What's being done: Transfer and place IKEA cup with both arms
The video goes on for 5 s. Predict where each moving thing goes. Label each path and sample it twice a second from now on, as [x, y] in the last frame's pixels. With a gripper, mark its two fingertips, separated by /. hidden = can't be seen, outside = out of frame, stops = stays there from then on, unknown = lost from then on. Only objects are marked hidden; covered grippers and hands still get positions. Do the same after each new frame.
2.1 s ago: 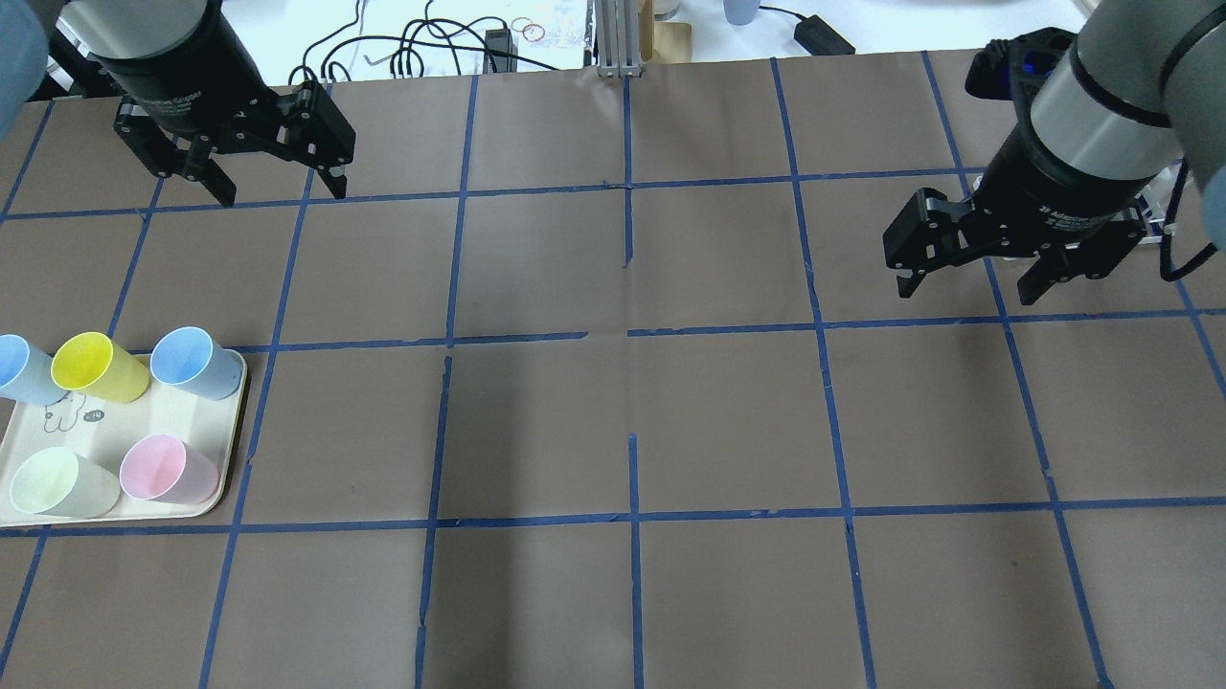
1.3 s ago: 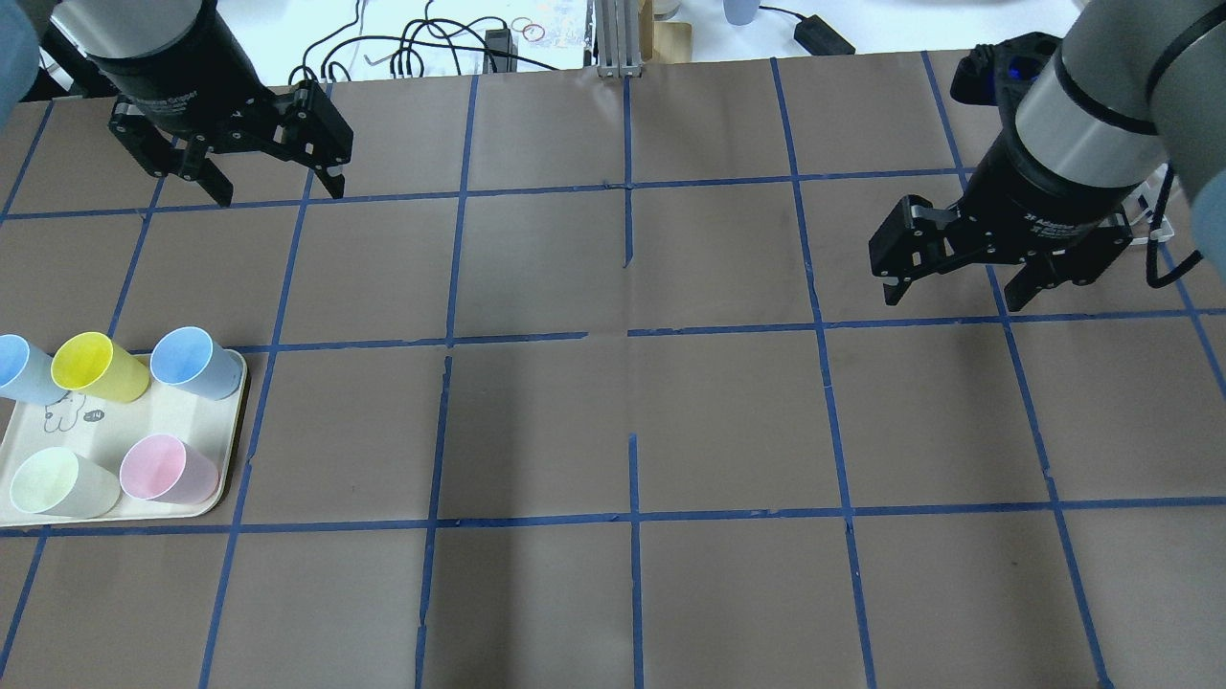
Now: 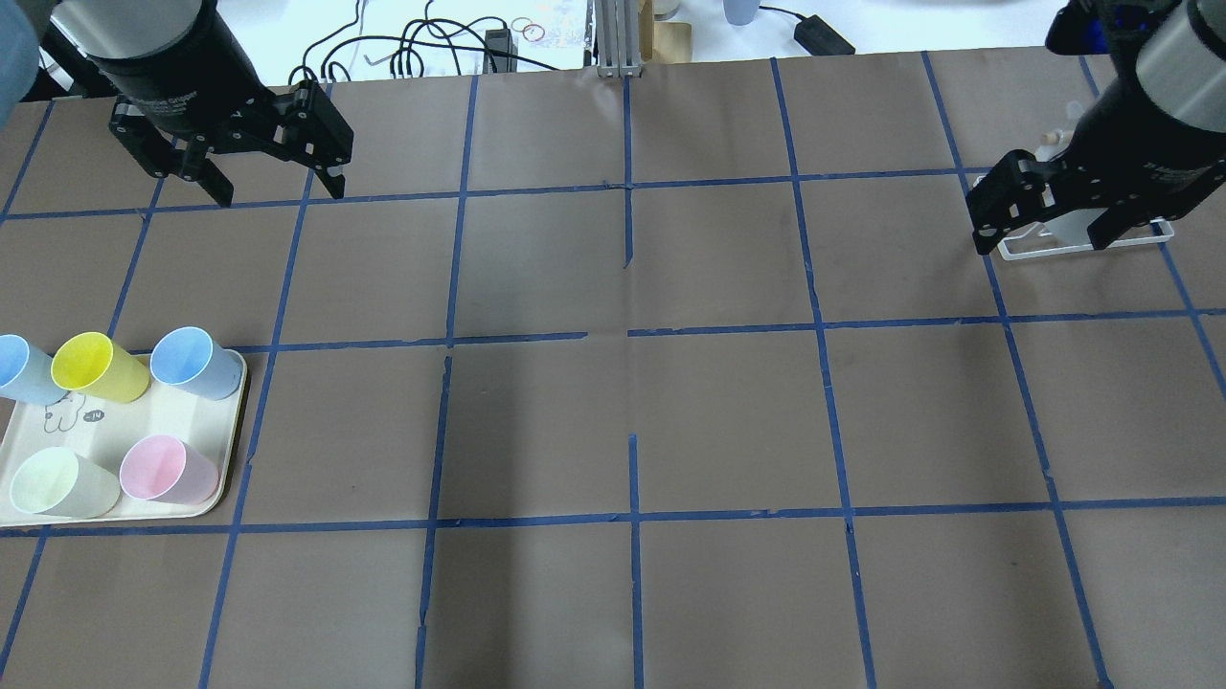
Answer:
robot's right gripper: [981, 250]/[1091, 250] [1049, 231]/[1149, 213] [1107, 227]/[1191, 193] [1130, 223]/[1201, 181] [1126, 207]/[1190, 166] [1110, 216]/[1169, 178] [1104, 214]/[1163, 177] [1095, 221]/[1153, 185] [1091, 226]/[1147, 191] [1091, 229]/[1145, 194] [1096, 228]/[1140, 200]

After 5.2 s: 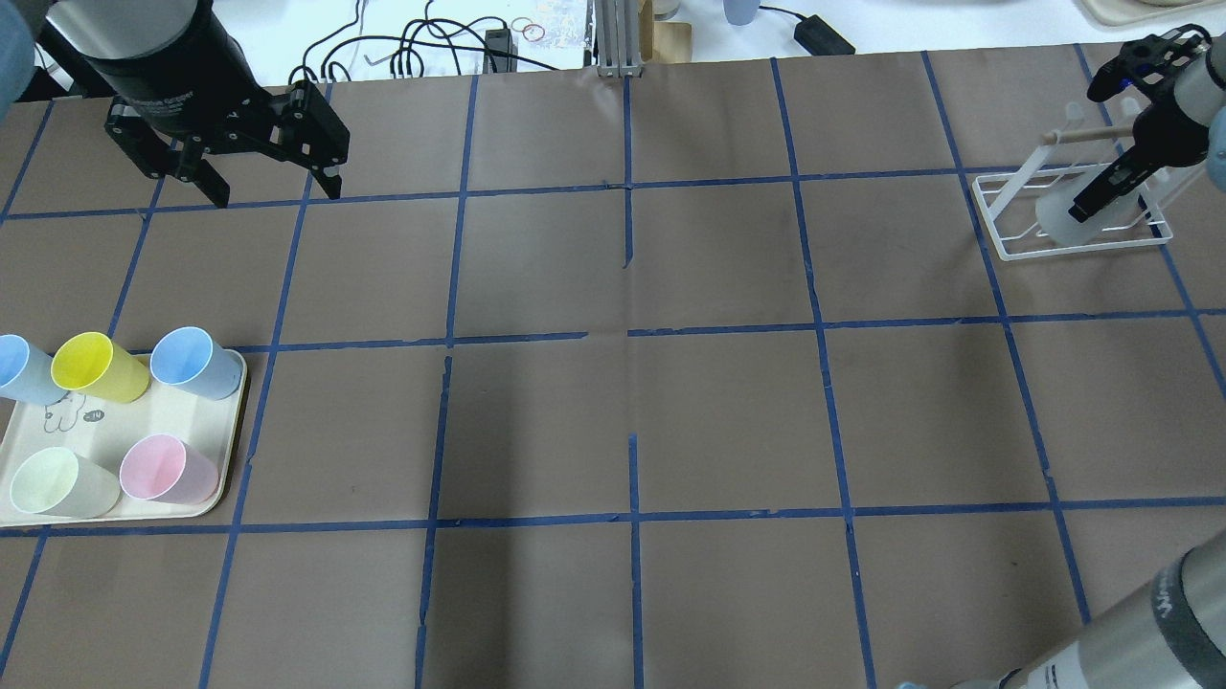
white plastic cup: [1080, 205] [1090, 197] [1115, 183] [1112, 175] [1110, 166] [960, 179] [771, 191] [627, 101] [579, 53] [562, 58] [549, 69]
robot's left gripper: [250, 180]/[347, 174] [250, 179]/[346, 173] [249, 179]/[346, 173] [249, 178]/[346, 173] [255, 180]/[351, 173] [282, 186]/[374, 172] [316, 216]/[383, 164] [391, 227]/[408, 146] [452, 218]/[451, 132] [463, 188]/[459, 97] [500, 163]/[491, 69]
robot's right gripper: [1098, 227]/[1141, 199] [1108, 217]/[1151, 189] [1138, 202]/[1182, 174] [1175, 185]/[1224, 152] [1159, 172]/[1212, 139] [967, 170]/[1021, 159] [771, 179]/[824, 189] [630, 73]/[675, 124] [588, 0]/[613, 86] [586, 25]/[603, 111] [565, 28]/[583, 116]

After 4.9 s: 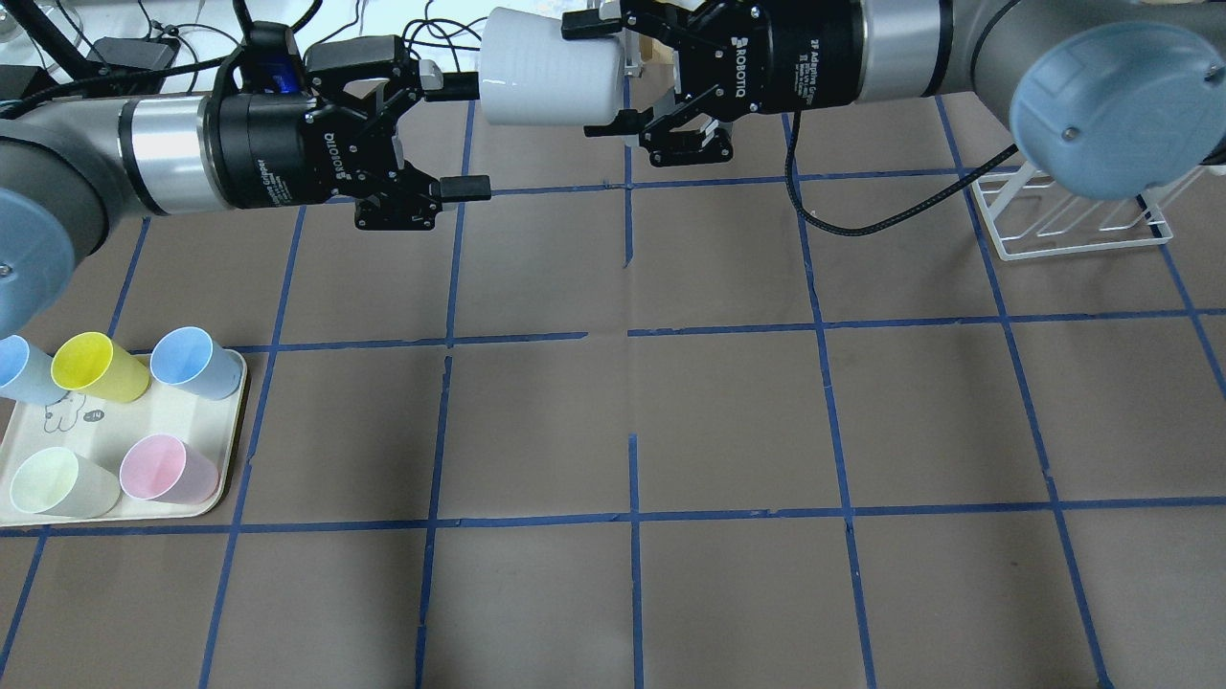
white plastic cup: [552, 69] [537, 72] [523, 75] [523, 77] [521, 80] [522, 82] [513, 116] [440, 230] [278, 302] hidden hidden
robot's left gripper: [498, 170]/[490, 77] [512, 155]/[501, 63] [530, 146]/[524, 77] [533, 127]/[530, 92] [530, 111]/[530, 105] [529, 110]/[529, 104] [521, 123]/[520, 119] [442, 240]/[444, 237] [276, 289]/[279, 288] [74, 326]/[77, 326] outside
robot's right gripper: [570, 26]/[587, 115] [547, 29]/[566, 119] [541, 31]/[560, 121] [541, 34]/[560, 123] [542, 36]/[560, 123] [552, 12]/[574, 132] outside/[624, 104] [701, 19]/[721, 130] [751, 142]/[811, 220] [847, 211]/[939, 255] [875, 253]/[983, 267]

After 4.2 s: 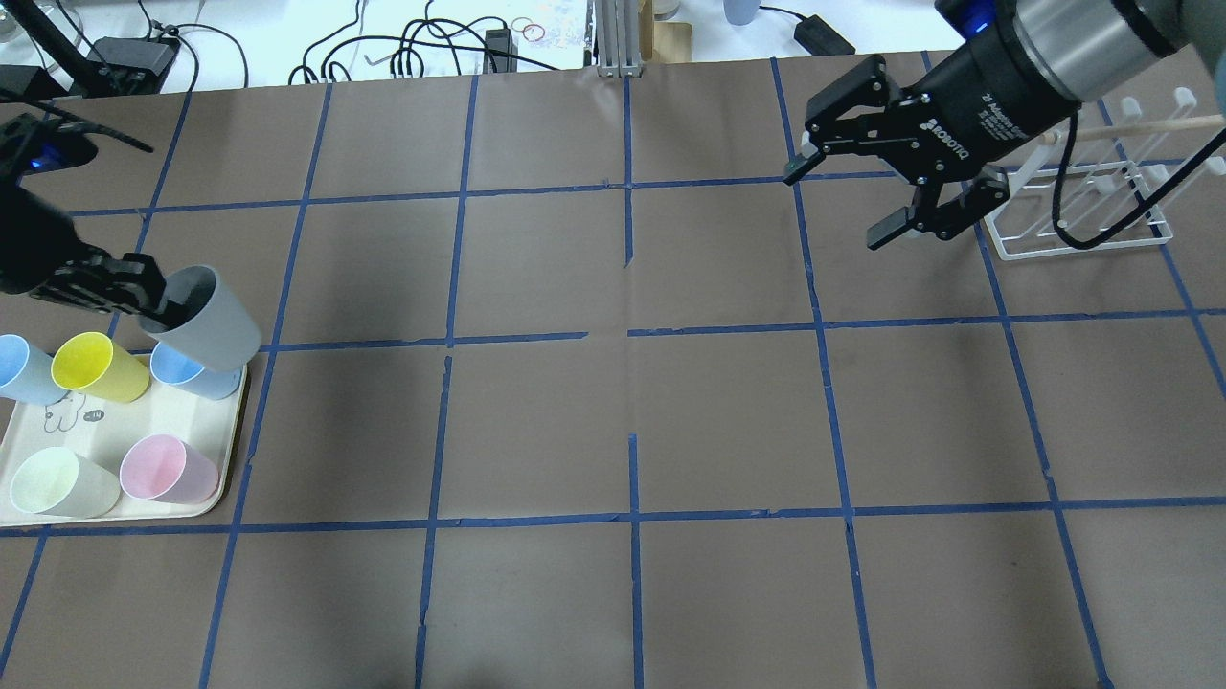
robot's left gripper: [200, 296]/[203, 296] outside outside outside outside outside outside outside outside outside outside
robot's right gripper: [793, 180]/[868, 241] [871, 231]/[973, 259] [870, 262]/[976, 274] [871, 261]/[975, 273] [874, 256]/[981, 267] [875, 256]/[983, 267] [874, 256]/[981, 268] [875, 256]/[982, 268] [876, 256]/[984, 268] [879, 264]/[989, 274] [883, 268]/[995, 273]

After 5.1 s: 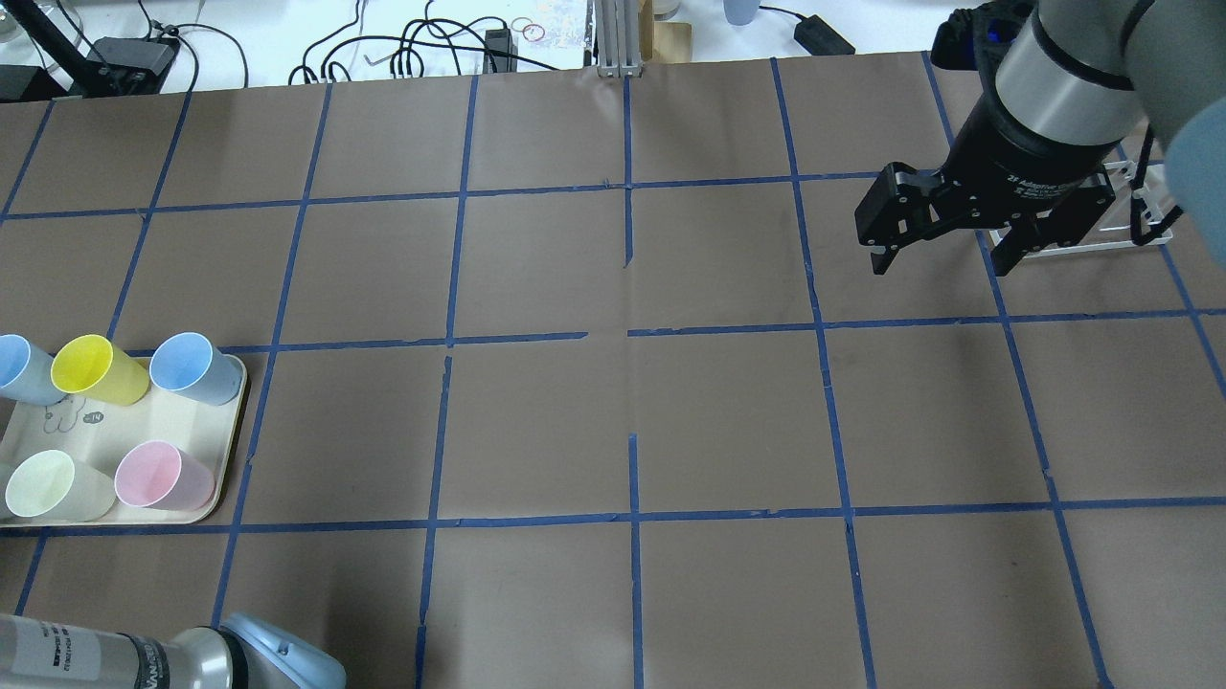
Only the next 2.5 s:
robot's left gripper: outside outside outside/[22, 268] [147, 231]/[244, 226] [308, 237]/[405, 239] [272, 185]/[367, 177]

